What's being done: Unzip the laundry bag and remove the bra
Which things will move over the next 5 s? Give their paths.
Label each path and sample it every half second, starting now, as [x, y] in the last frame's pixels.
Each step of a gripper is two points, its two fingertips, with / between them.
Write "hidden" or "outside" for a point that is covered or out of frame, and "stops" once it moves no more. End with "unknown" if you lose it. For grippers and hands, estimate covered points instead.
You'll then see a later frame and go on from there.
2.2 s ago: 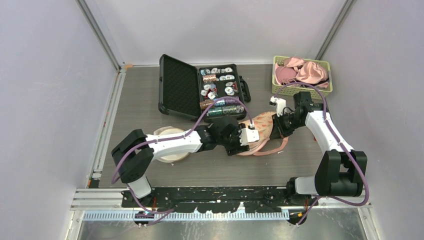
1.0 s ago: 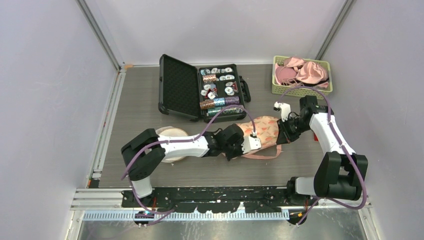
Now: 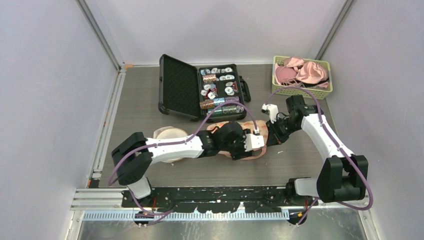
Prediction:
peach patterned mesh laundry bag: [239, 138] [236, 139] [236, 140] [234, 141] [234, 141] [234, 142] [233, 144] [231, 144] [230, 145] stops
robot's left gripper: [246, 142]/[248, 154] [253, 146]/[254, 148] [246, 152]/[246, 153] [246, 146]/[247, 157] [254, 151]/[255, 151] [246, 157]/[246, 158] [242, 149]/[242, 160] [255, 148]/[257, 161] [255, 153]/[255, 153] [249, 158]/[249, 159] [248, 153]/[248, 162]

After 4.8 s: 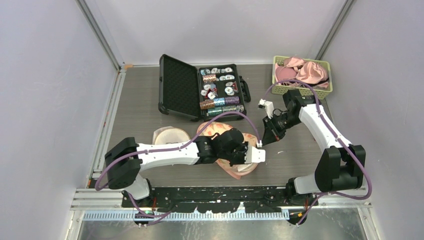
peach patterned mesh laundry bag: [229, 148] [228, 147] [227, 147] [227, 148] [226, 148] [223, 147] [223, 146] [230, 147] [239, 144] [248, 140] [249, 138]
white bra: [231, 149] [229, 149] [228, 149] [228, 149] [227, 149] [225, 148] [225, 148] [230, 148] [239, 145] hidden hidden
robot's left gripper: [249, 159]/[249, 160] [252, 141]/[257, 156] [250, 139]/[258, 151] [251, 145]/[251, 145] [247, 142]/[254, 152] [247, 139]/[257, 148] [251, 148]/[251, 148] [257, 159]/[257, 159] [259, 162]/[259, 162] [254, 161]/[254, 161] [240, 161]/[238, 165]
robot's right gripper: [263, 144]/[263, 144] [259, 142]/[259, 142] [255, 139]/[255, 139] [254, 138]/[254, 138] [254, 140]/[254, 140] [252, 138]/[252, 138] [254, 139]/[254, 139] [262, 143]/[262, 143] [270, 149]/[270, 149] [269, 150]/[269, 150] [269, 140]/[274, 139]

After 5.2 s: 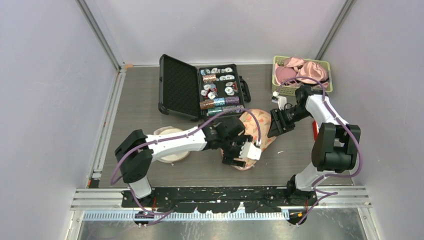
peach patterned mesh laundry bag: [248, 139] [247, 139] [247, 139] [249, 134] [253, 133] [255, 142] [256, 146] [258, 147] [263, 152] [267, 157] [257, 153]
robot's left gripper: [242, 148]/[238, 164] [223, 123]/[230, 133] [222, 138]/[227, 142] [233, 125]/[233, 126] [242, 119]/[242, 120] [251, 154]/[251, 155] [253, 156]/[250, 162] [262, 160]/[256, 169] [245, 149]/[241, 162] [231, 151]/[231, 159] [225, 128]/[226, 133]
robot's right gripper: [268, 136]/[275, 135] [265, 136]/[272, 135] [262, 144]/[269, 142] [266, 143]/[274, 142] [284, 128]/[293, 129] [294, 118]/[303, 118] [289, 121]/[298, 120] [280, 126]/[289, 122] [281, 146]/[288, 141] [277, 148]/[284, 144] [271, 144]/[278, 141]

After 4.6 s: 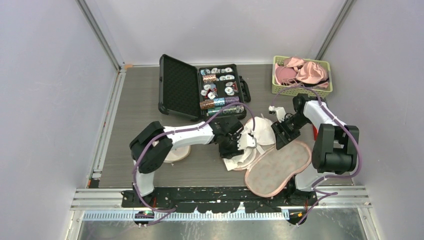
peach patterned mesh laundry bag: [267, 158] [256, 152] stops
white bra: [250, 143] [246, 129] stops
robot's left gripper: [230, 150]/[230, 157] [224, 128]/[226, 133] [222, 122]/[226, 131] [221, 119]/[225, 128] stops
robot's right gripper: [277, 148]/[284, 144] [271, 143]/[278, 140] [273, 127]/[280, 126] [271, 125]/[278, 125] [274, 123]/[274, 123] [275, 120]/[276, 120] [261, 121]/[262, 121] [260, 121]/[268, 122] [270, 122]/[274, 123] [267, 124]/[272, 126] [269, 125]/[274, 127]

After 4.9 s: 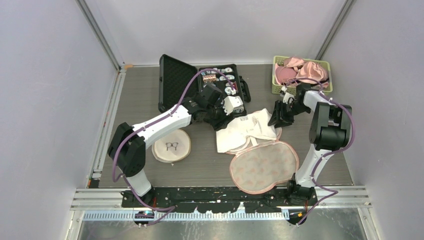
white bra: [246, 131] [245, 131] [246, 128] [253, 122] [269, 98] [286, 76] [302, 71] [319, 67] [319, 65] [304, 66] [297, 70]
robot's left gripper: [222, 117]/[226, 126] [222, 118]/[226, 126] [222, 117]/[226, 126] [220, 117]/[227, 129] [217, 115]/[226, 132] [214, 120]/[223, 136] [213, 119]/[222, 136] [213, 120]/[221, 137] [211, 120]/[219, 137] [208, 121]/[218, 137] [205, 122]/[215, 137]
robot's right gripper: [269, 125]/[275, 127] [264, 125]/[267, 126] [264, 126]/[264, 126] [276, 105]/[276, 105] [290, 88]/[290, 88] [309, 53]/[309, 53] [333, 47]/[333, 47] [362, 44]/[362, 44] [344, 45]/[344, 45] [311, 54]/[312, 54] [294, 58]/[295, 58]

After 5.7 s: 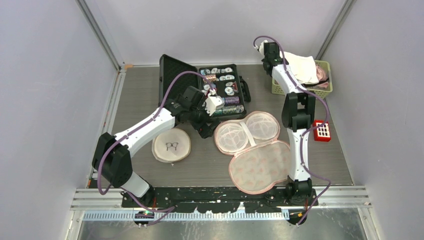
peach patterned mesh laundry bag: [256, 152] [256, 152] [256, 152] [256, 152] [256, 152] [255, 153] [252, 153] [250, 154] stops
robot's left gripper: [202, 120]/[213, 134] [201, 120]/[212, 135] [201, 121]/[212, 135] [201, 119]/[212, 133] [203, 118]/[213, 133] [215, 123]/[221, 140] [228, 138]/[231, 150] [221, 139]/[222, 146] [217, 132]/[218, 144] [213, 123]/[218, 134] [211, 122]/[217, 134]
robot's right gripper: [282, 66]/[282, 66] [293, 69]/[293, 69] [289, 72]/[293, 69] [285, 64]/[298, 58] [287, 65]/[300, 60] [283, 97]/[296, 93] [279, 133]/[288, 130] [278, 147]/[287, 144] [277, 140]/[284, 138] [268, 119]/[276, 118] [255, 121]/[262, 119]

